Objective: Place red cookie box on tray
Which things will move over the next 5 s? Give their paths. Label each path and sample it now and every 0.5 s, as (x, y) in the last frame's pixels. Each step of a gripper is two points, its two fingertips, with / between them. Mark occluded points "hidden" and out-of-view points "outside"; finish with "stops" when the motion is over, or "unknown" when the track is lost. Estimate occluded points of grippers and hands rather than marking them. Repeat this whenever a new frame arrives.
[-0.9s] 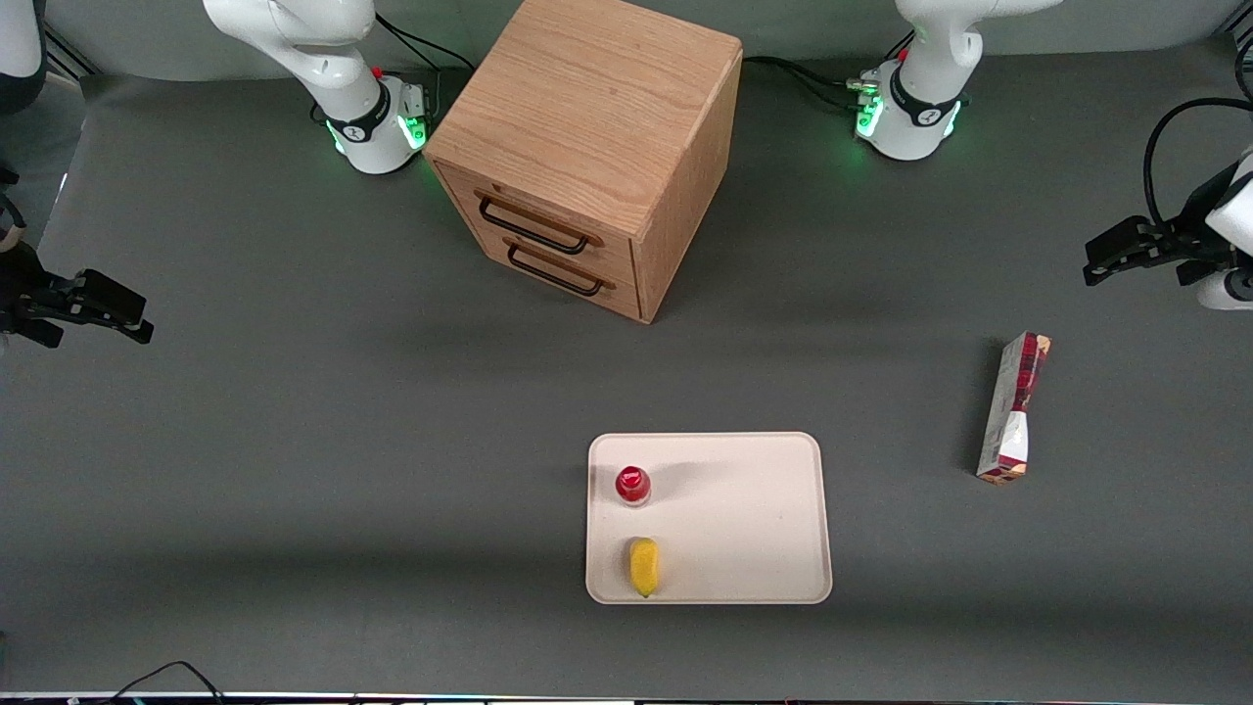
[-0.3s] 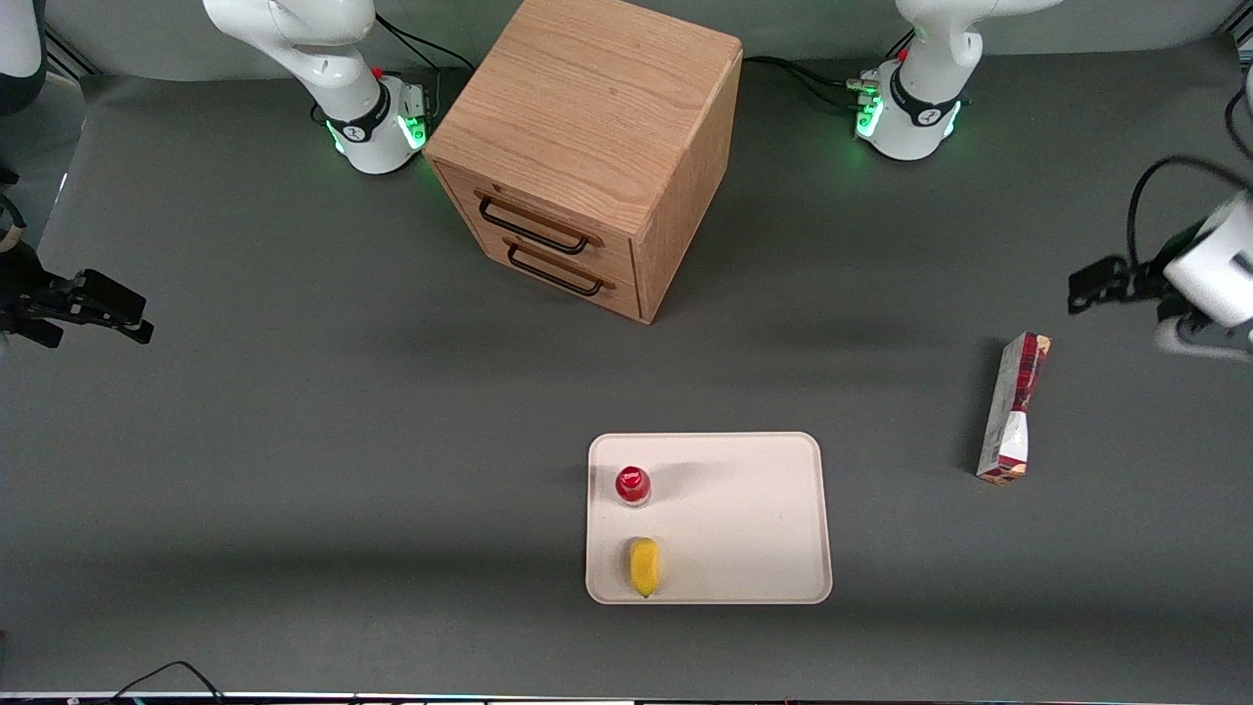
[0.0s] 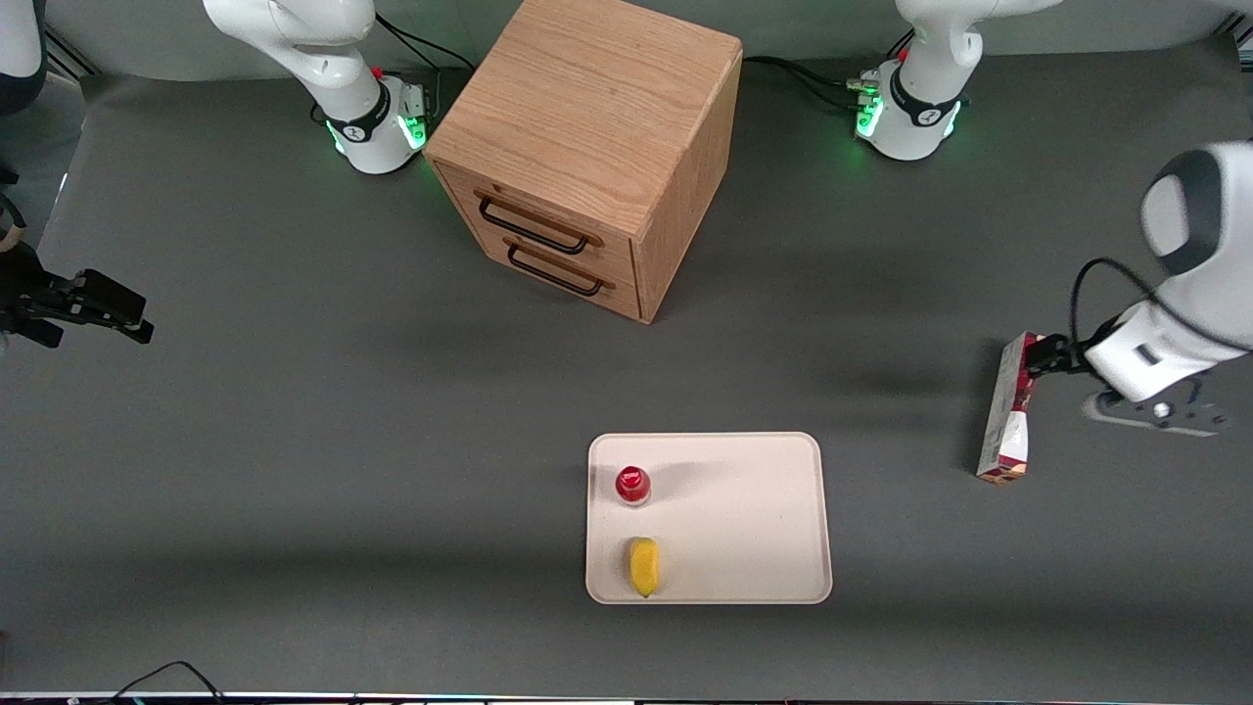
red cookie box: (1012, 407) (1012, 407) (1012, 407) (1014, 408) (1043, 428) (1011, 464) (888, 512) (826, 514) (806, 507) stops
gripper: (1031, 373)/(1103, 384) (991, 393)/(1052, 408) (976, 406)/(1031, 421) (998, 409)/(1009, 412) (1029, 429)/(1034, 431) (1007, 455)/(1014, 458) (870, 521)/(876, 523) (810, 518)/(815, 520) (796, 510)/(801, 510) (779, 513)/(805, 516) (789, 518)/(849, 524)

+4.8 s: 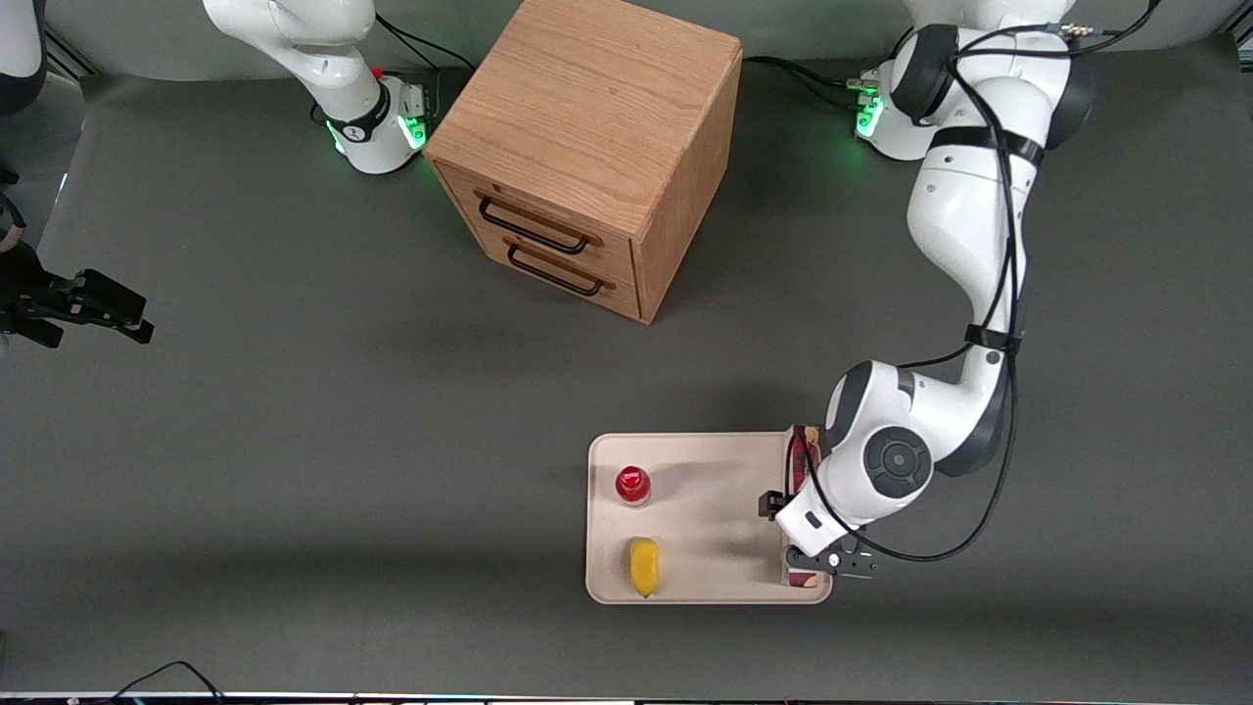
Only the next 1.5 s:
gripper: (773, 516)/(821, 521) (850, 515)/(915, 517) (1029, 405)/(1106, 403) (1093, 321)/(1179, 323)

